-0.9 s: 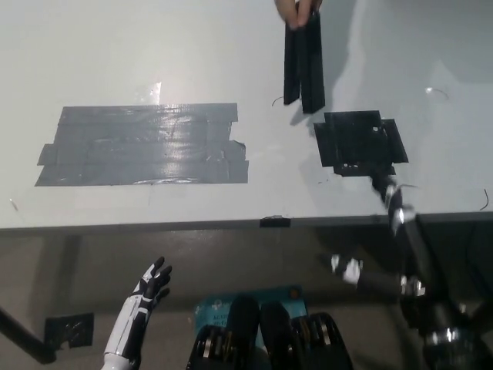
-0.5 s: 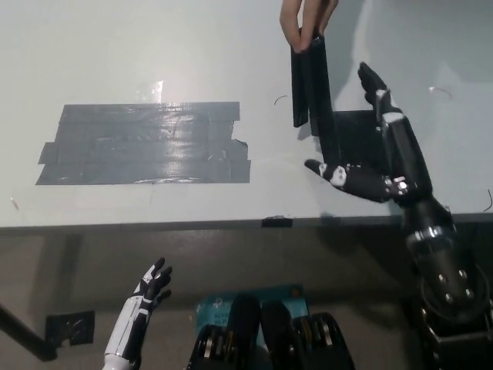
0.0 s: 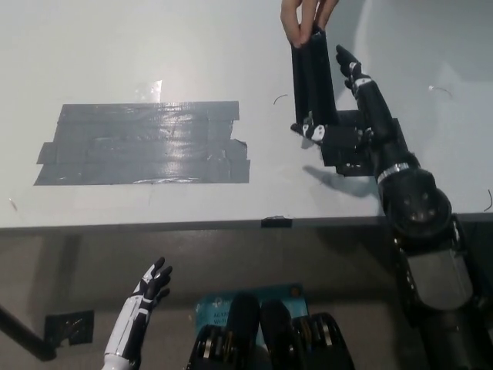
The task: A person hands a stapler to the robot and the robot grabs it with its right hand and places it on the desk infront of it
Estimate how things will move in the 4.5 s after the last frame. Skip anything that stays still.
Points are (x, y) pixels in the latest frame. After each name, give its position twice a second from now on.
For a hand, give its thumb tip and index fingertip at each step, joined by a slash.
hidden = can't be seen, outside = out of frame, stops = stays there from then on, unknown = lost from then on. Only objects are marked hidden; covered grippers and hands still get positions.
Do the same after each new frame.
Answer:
black stapler: (313, 79) (318, 83) (313, 90) (321, 97) (319, 81) (292, 125) (290, 151) (294, 160) stops
left robot hand: (163, 257) (163, 255) (164, 249) (164, 248) (165, 248) (165, 248) (166, 244) (167, 241) stops
right robot hand: (291, 127)/(338, 45) (285, 106)/(334, 31) (272, 123)/(322, 56) (299, 116)/(325, 82) (301, 94)/(326, 63) (281, 140)/(292, 97) (283, 167)/(285, 119) (290, 194)/(289, 121) (297, 159)/(293, 76) (303, 97)/(362, 0)
human hand: (320, 29)/(303, 43) (323, 28)/(309, 41) (315, 36)/(302, 49) (317, 46)/(303, 61) outside outside outside outside outside outside

